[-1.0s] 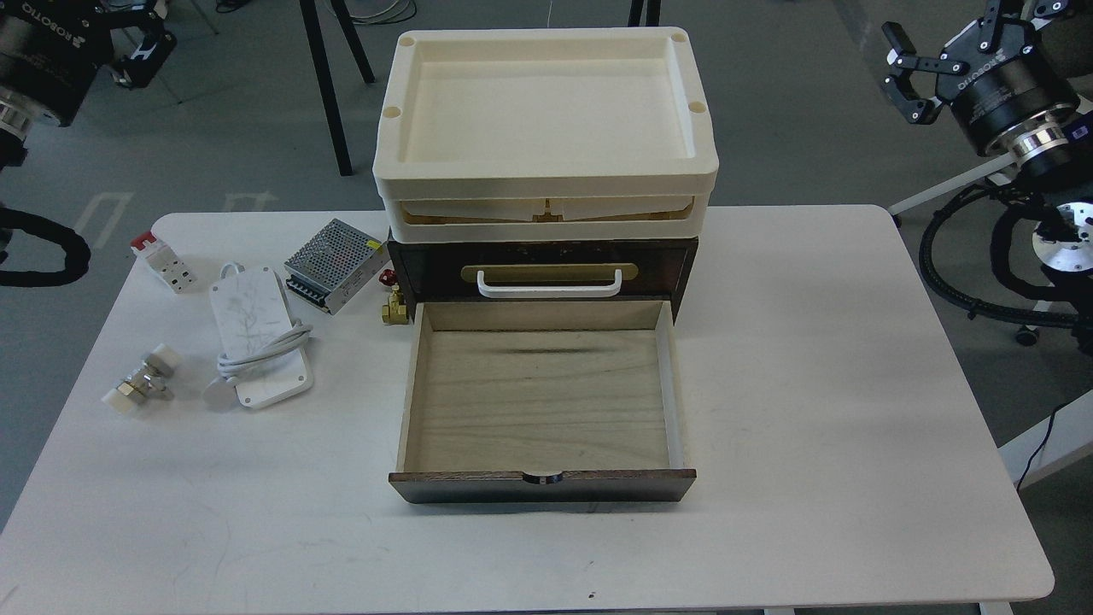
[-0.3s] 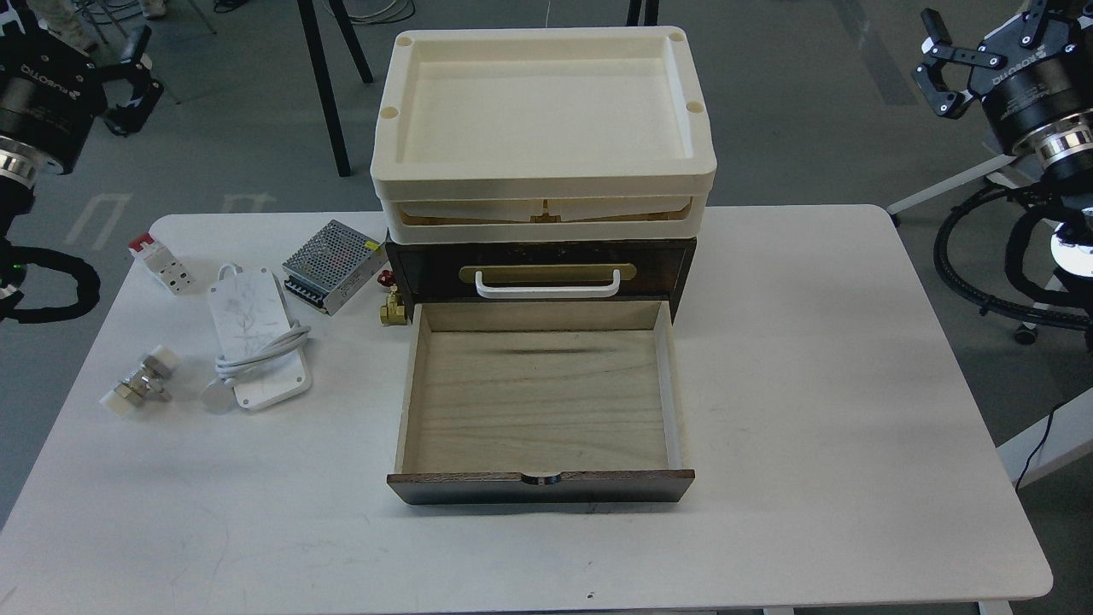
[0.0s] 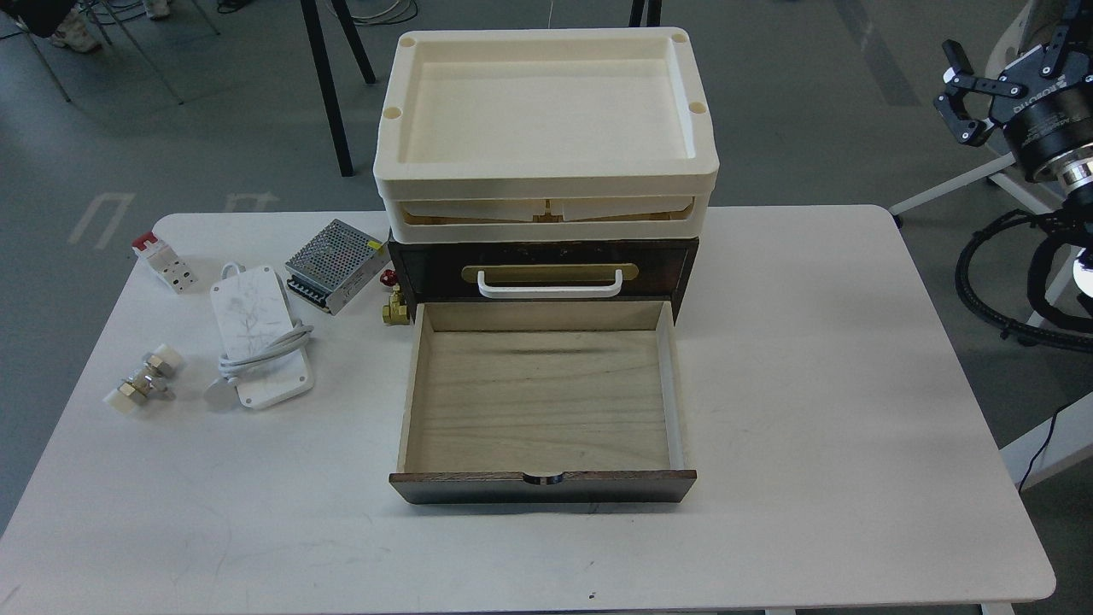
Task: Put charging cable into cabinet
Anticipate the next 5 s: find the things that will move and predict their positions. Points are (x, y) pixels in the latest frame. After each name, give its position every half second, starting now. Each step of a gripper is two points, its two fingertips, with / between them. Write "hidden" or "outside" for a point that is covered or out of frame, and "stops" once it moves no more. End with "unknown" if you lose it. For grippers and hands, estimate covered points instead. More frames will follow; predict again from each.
white power strip with coiled cable: (258, 337) (258, 337) (258, 337) (239, 329) (215, 318) (190, 307) (371, 413) (482, 381) (518, 369) (554, 395) (560, 395)
robot's left gripper: outside (208, 271)/(148, 241) (261, 358)/(215, 314) (267, 366)/(240, 342) (260, 346)/(260, 346) (165, 296)/(165, 296) (354, 394)/(354, 394) (452, 362)/(451, 362) (496, 349)/(490, 347) (516, 350)/(486, 347) (230, 200)/(233, 250)
robot's right gripper: outside/(966, 46) (1091, 36)/(1002, 94) outside/(1010, 105) outside/(1007, 119) outside/(1011, 135) outside/(1017, 139) outside/(1030, 150) outside/(1024, 179) outside/(1026, 181) outside/(1027, 198) outside/(1017, 149)

